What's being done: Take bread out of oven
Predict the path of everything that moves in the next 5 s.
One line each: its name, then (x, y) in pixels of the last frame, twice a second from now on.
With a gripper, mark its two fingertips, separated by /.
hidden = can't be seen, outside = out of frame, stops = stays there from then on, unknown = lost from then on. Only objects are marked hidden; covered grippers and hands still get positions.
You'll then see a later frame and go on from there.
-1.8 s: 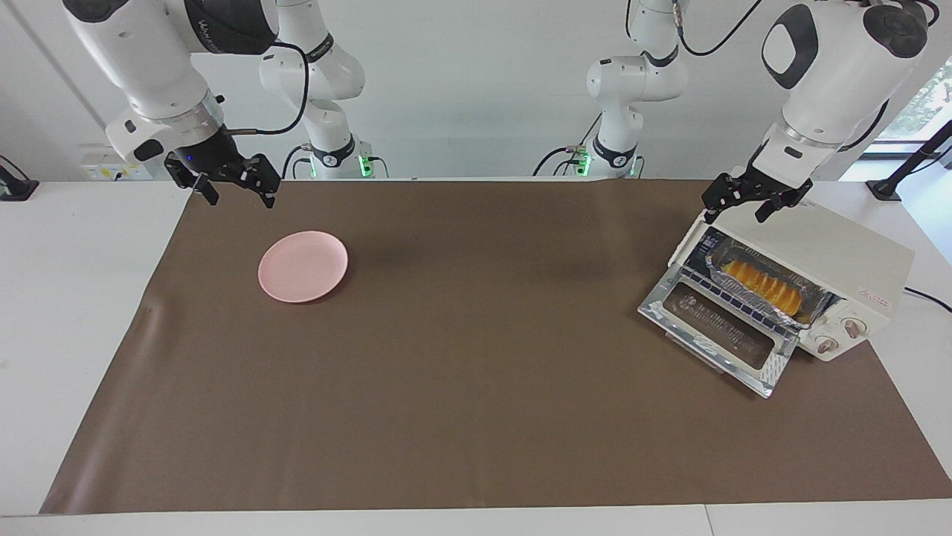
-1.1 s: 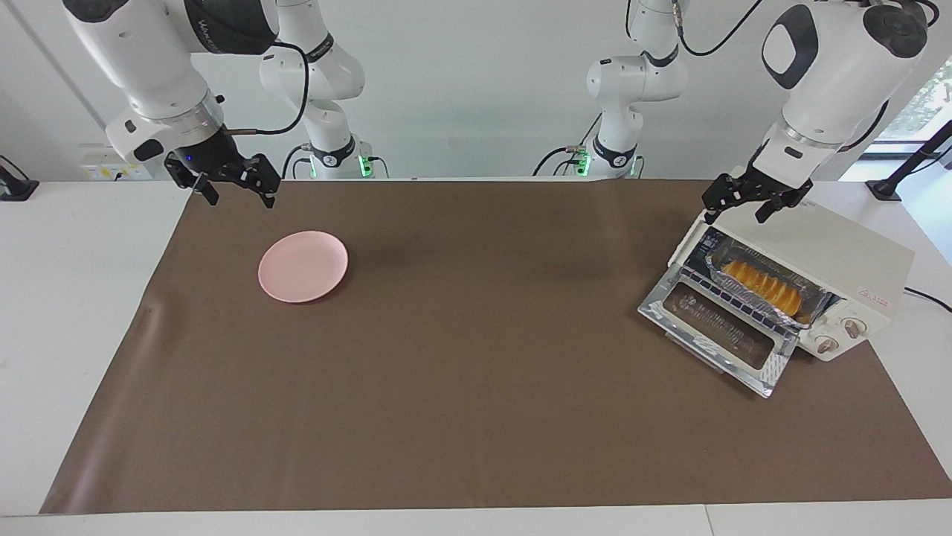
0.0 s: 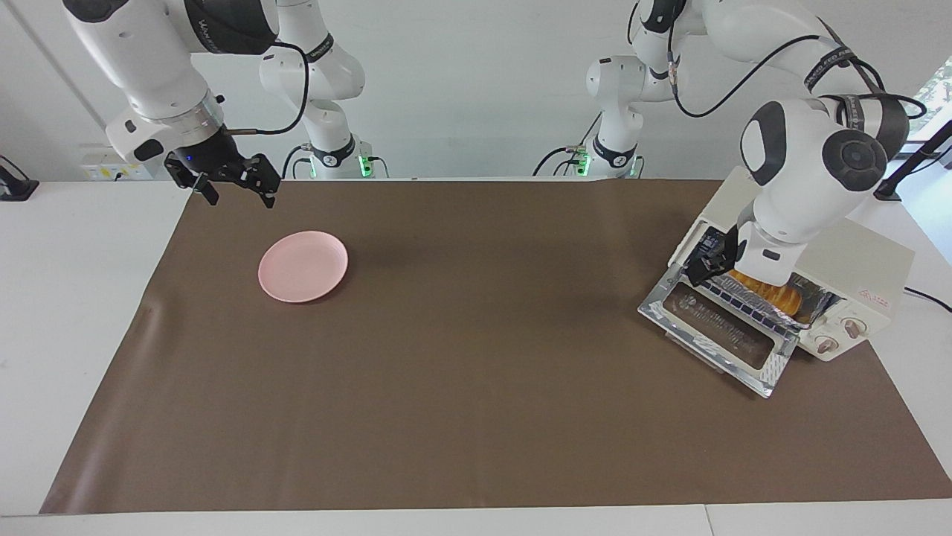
foil tray: (765, 284) (765, 284) (765, 284) (765, 284) (765, 284) (765, 284) (765, 284) (765, 284) (765, 284) (758, 291) (730, 303)
golden ridged bread loaf: (762, 287) (762, 287) (762, 287) (762, 287) (762, 287) (762, 287) (762, 287) (762, 287) (759, 289) (751, 297) (722, 313)
robot's left gripper: (699, 285)/(741, 269) (745, 315)/(780, 288) (719, 334)/(750, 302) (728, 329)/(757, 297) (728, 328)/(758, 296) (730, 325)/(759, 292) (730, 324)/(759, 293) (726, 327)/(754, 296) (729, 322)/(748, 301) (736, 313)/(737, 313) (709, 327)/(710, 327)

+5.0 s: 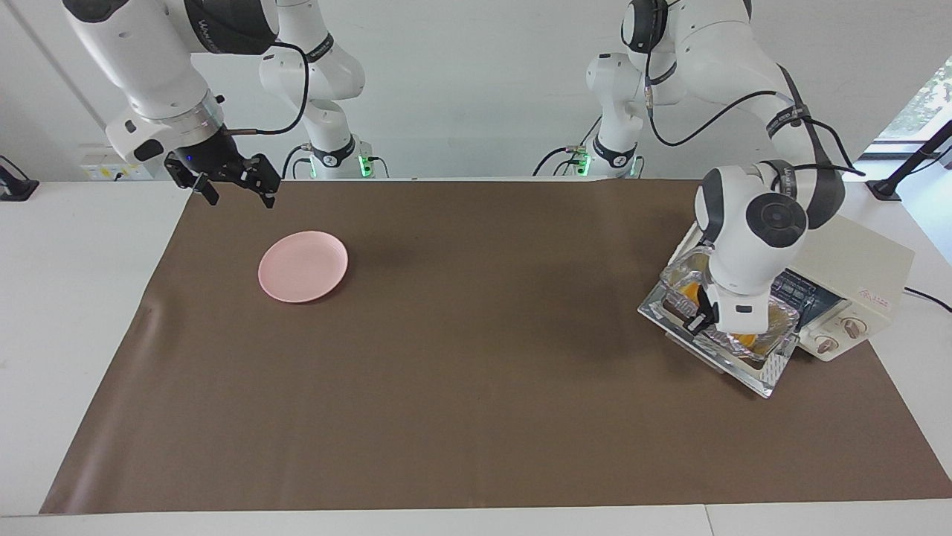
foil tray: (727, 304) (617, 300) (540, 286) (513, 282) (499, 275) (490, 272) (492, 272) (501, 272) stops
golden ridged bread loaf: (720, 314) (610, 310) (529, 295) (502, 289) (489, 281) (482, 277) (483, 276) (494, 279) stops
robot's left gripper: (703, 328)/(704, 328) (581, 316)/(581, 316) (496, 295)/(497, 295) (483, 288)/(483, 288) (465, 279)/(465, 279) (463, 281)/(464, 281) (462, 282)/(462, 282) (456, 293)/(483, 288) (464, 293)/(506, 287) (565, 263)/(614, 258) (682, 242)/(736, 242)
robot's right gripper: (217, 200)/(269, 204) (217, 200)/(269, 204) (217, 200)/(269, 204) (217, 200)/(269, 204) (217, 200)/(269, 204) (217, 200)/(269, 204) (217, 200)/(269, 204) (217, 200)/(269, 204) (216, 203)/(269, 205) (252, 234)/(306, 229) (332, 273)/(381, 261)

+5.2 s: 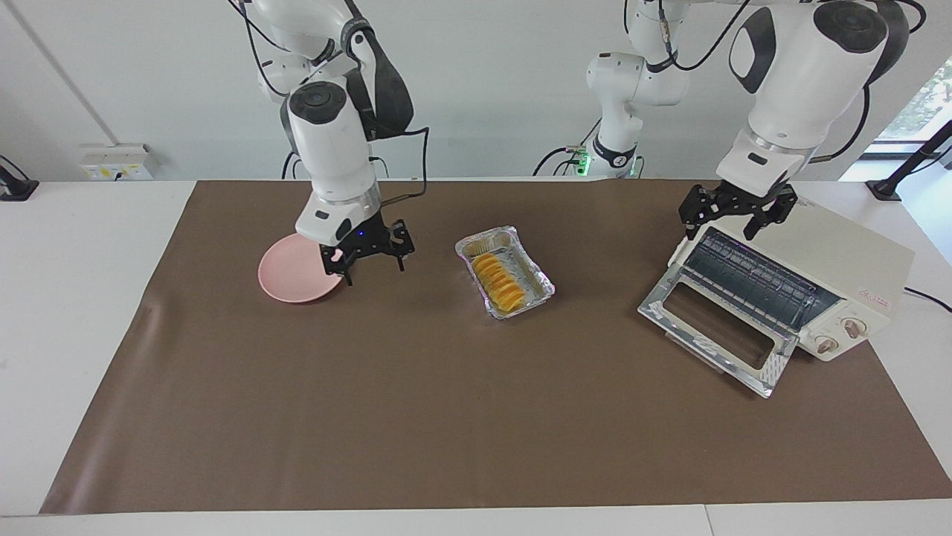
foil tray: (504, 272) (504, 272) (504, 272) (504, 272) (507, 272) (496, 287) (369, 292) (270, 324) (269, 356) (282, 357) (292, 356)
golden ridged bread loaf: (498, 281) (498, 281) (498, 281) (498, 281) (500, 281) (486, 295) (363, 301) (266, 333) (268, 366) (282, 366) (293, 365)
robot's left gripper: (705, 229)/(758, 228) (728, 203)/(778, 200) (715, 195)/(762, 191) (708, 202)/(754, 199) stops
robot's right gripper: (379, 292)/(424, 279) (445, 292)/(485, 280) (454, 293)/(492, 281) (456, 292)/(487, 284) (477, 286)/(483, 285) (466, 292)/(467, 292) (336, 296)/(336, 296) (231, 328)/(232, 328) (237, 364)/(238, 364) (257, 363)/(258, 363) (262, 363)/(284, 358)

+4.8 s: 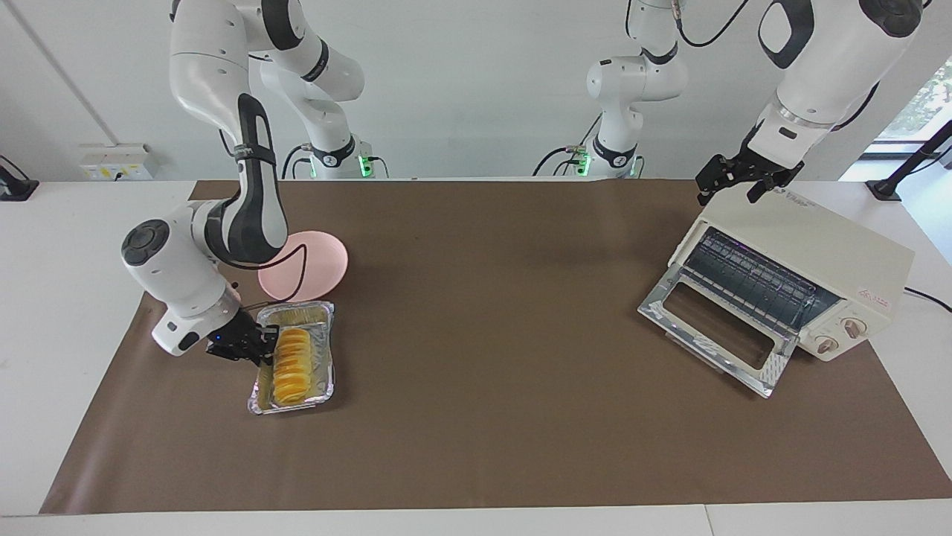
golden ridged bread loaf: (293, 365) (293, 366) (298, 366) (303, 366) (304, 361) (295, 328) (301, 286) (303, 255) (300, 262) stops
robot's right gripper: (263, 362)/(267, 362) (263, 362)/(303, 353) (266, 364)/(310, 354) (286, 363)/(319, 356) (299, 353)/(305, 351) (284, 292)/(288, 291) (301, 242)/(305, 242) (298, 250)/(302, 249) (295, 257)/(302, 256) (270, 251)/(308, 244) (228, 230)/(276, 221)

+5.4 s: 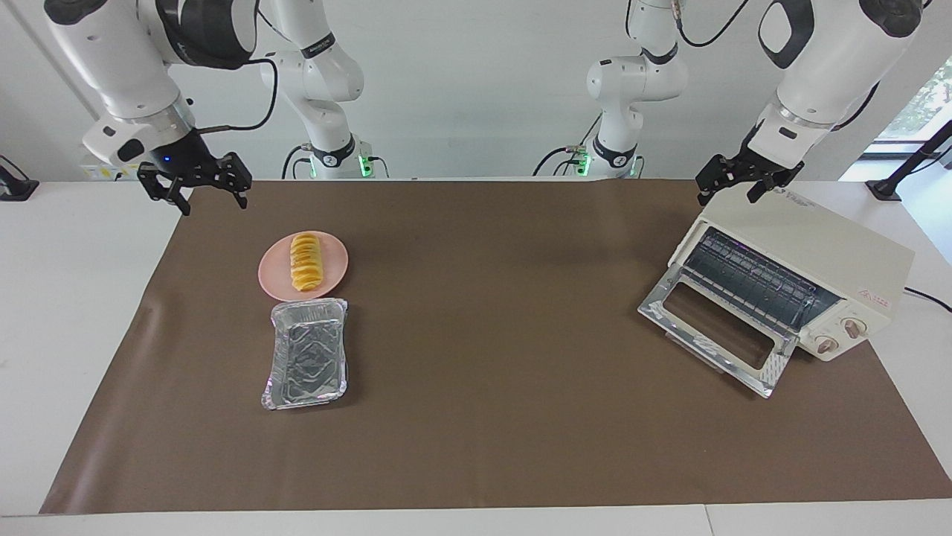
robot's right gripper: (183, 204)/(237, 199) (159, 175)/(216, 172) (161, 185)/(216, 187) (176, 187)/(230, 190) (170, 186)/(222, 190) (153, 188)/(205, 193) (150, 188)/(202, 194) (170, 188)/(224, 191) (196, 202)/(249, 204) stops

